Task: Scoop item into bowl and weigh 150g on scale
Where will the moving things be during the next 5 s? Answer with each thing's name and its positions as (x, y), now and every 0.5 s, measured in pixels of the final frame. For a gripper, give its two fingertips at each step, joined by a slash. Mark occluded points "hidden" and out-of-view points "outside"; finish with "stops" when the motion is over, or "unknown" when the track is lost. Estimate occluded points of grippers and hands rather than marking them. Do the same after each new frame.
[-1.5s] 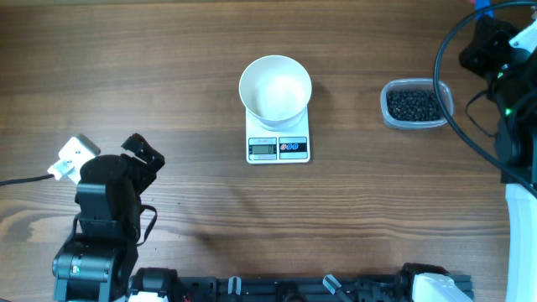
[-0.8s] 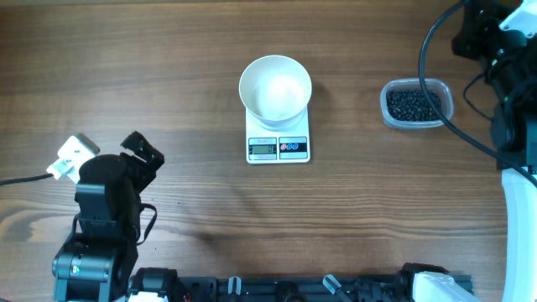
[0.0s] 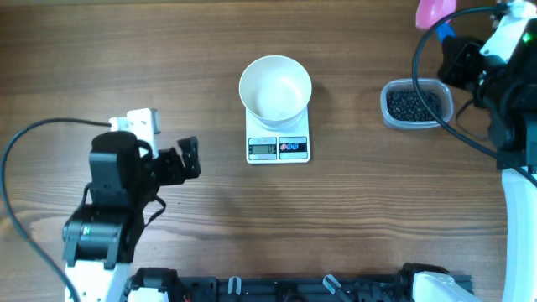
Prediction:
pink scoop with blue handle: (438, 16) (437, 53) (436, 89) (444, 105) (430, 104) (419, 103) (415, 103) (414, 104) (412, 104) (423, 102) (426, 89)
left gripper: (194, 138)/(198, 173) (214, 147)/(208, 182) (234, 157)/(219, 192) (238, 159)/(221, 194) stops
right gripper: (446, 40)/(451, 38) (443, 67)/(447, 65) (440, 94)/(444, 93) (446, 107)/(450, 106) (433, 112)/(436, 112) (420, 117)/(423, 116) (413, 123)/(417, 120) (414, 125)/(419, 121) (416, 126)/(420, 122) (429, 125)/(434, 121) (437, 116)/(441, 112)

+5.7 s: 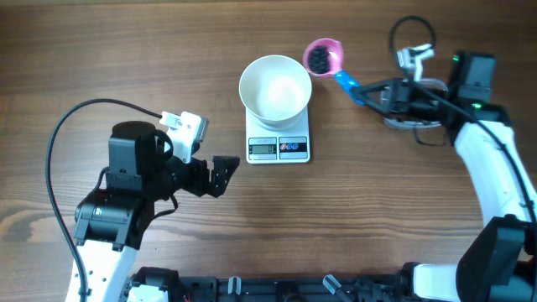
pink scoop with blue handle: (328, 64) (286, 80) (287, 65) (285, 65) (295, 55) (353, 47) (423, 39) (422, 39) (421, 43) stops
left gripper: (238, 159)/(221, 194) (238, 159)/(221, 194) (238, 159)/(221, 194) (238, 159)/(221, 194) (238, 159)/(221, 194) (238, 156)/(221, 192) (238, 154)/(221, 190) (249, 159)/(234, 192) (247, 152)/(232, 184) (251, 152)/(237, 185) (256, 152)/(243, 187)
right gripper: (353, 93)/(357, 88) (305, 104)/(309, 100) (300, 95)/(305, 91) (298, 94)/(302, 91) (307, 87)/(311, 85) (358, 80)/(363, 79) (420, 74)/(425, 73) stops

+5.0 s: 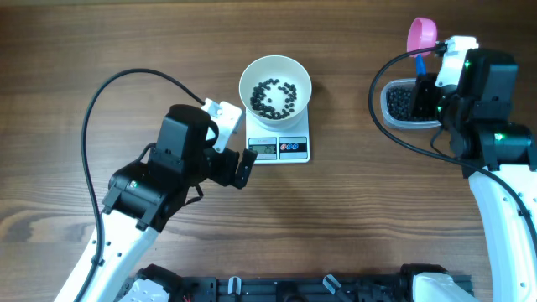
pink scoop with blue handle: (421, 43) (421, 43) (421, 43) (420, 46) (420, 46) (432, 75) (432, 92) (420, 97) (412, 100) stops
left gripper: (256, 152)/(243, 187) (256, 148)/(243, 183) (258, 142)/(247, 175) (253, 136)/(241, 170) (258, 142)/(243, 174) stops
right gripper: (419, 76)/(424, 75) (419, 76)/(424, 75) (419, 76)/(424, 75) (418, 79)/(423, 78) (418, 79)/(423, 78) (427, 97)/(431, 96) (425, 107)/(429, 107) (412, 112)/(416, 112) (409, 121)/(414, 119) (409, 131)/(414, 127) (412, 131)/(417, 127)

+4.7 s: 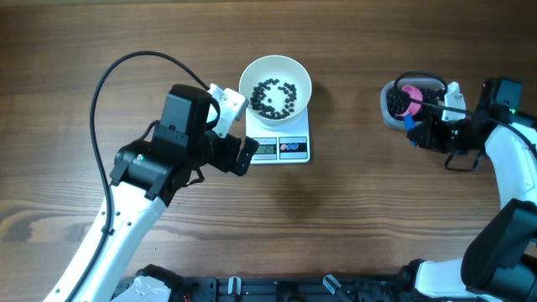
pink scoop with blue handle: (409, 105) (412, 102) (415, 99) (380, 80) (316, 79) (298, 77) (294, 77) (290, 78) (290, 76) (293, 71) (394, 84)
right gripper: (409, 133)/(414, 129) (414, 130)/(419, 125) (419, 127)/(423, 122) (390, 113)/(395, 108) (331, 111)/(336, 106) (312, 111)/(317, 106) (310, 111)/(315, 107) (309, 111)/(313, 108) (308, 108)/(313, 105) (310, 105)/(314, 101) (394, 115)/(399, 113)

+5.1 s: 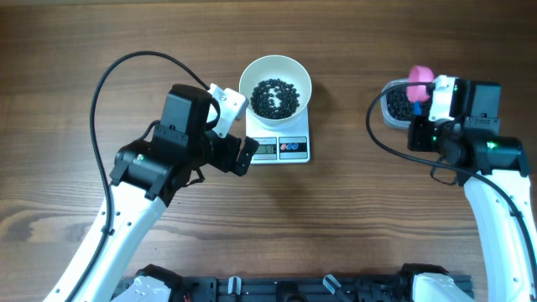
pink scoop with blue handle: (420, 87) (431, 109) (414, 109) (406, 107) (410, 105) (416, 96) (417, 96) (414, 107) (413, 107) (416, 100) (421, 99)
right gripper: (415, 117)/(420, 117) (421, 127)/(425, 127) (408, 130)/(412, 129) (402, 129)/(406, 127) (405, 125)/(409, 124) (409, 116)/(413, 116) (409, 116)/(414, 116) (407, 125)/(411, 125) (407, 125)/(411, 125) (409, 119)/(413, 119) (415, 118)/(419, 118)

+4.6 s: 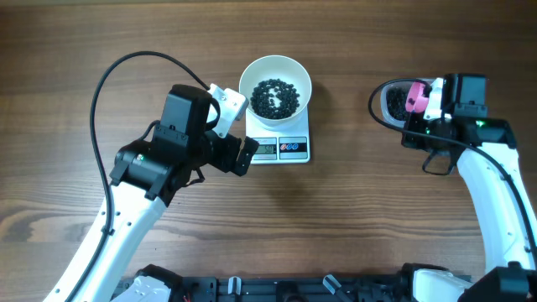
pink scoop with blue handle: (416, 99) (422, 99) (428, 99) (429, 99) (421, 100) (416, 99) (412, 101) stops
right gripper: (409, 118)/(414, 118) (416, 117)/(420, 117) (422, 116)/(427, 116) (423, 116)/(427, 116) (415, 117)/(419, 117) (410, 117)/(414, 117) (412, 123)/(416, 121) (414, 124)/(418, 121) (415, 124)/(419, 120) (416, 126)/(420, 122) (421, 128)/(425, 123)

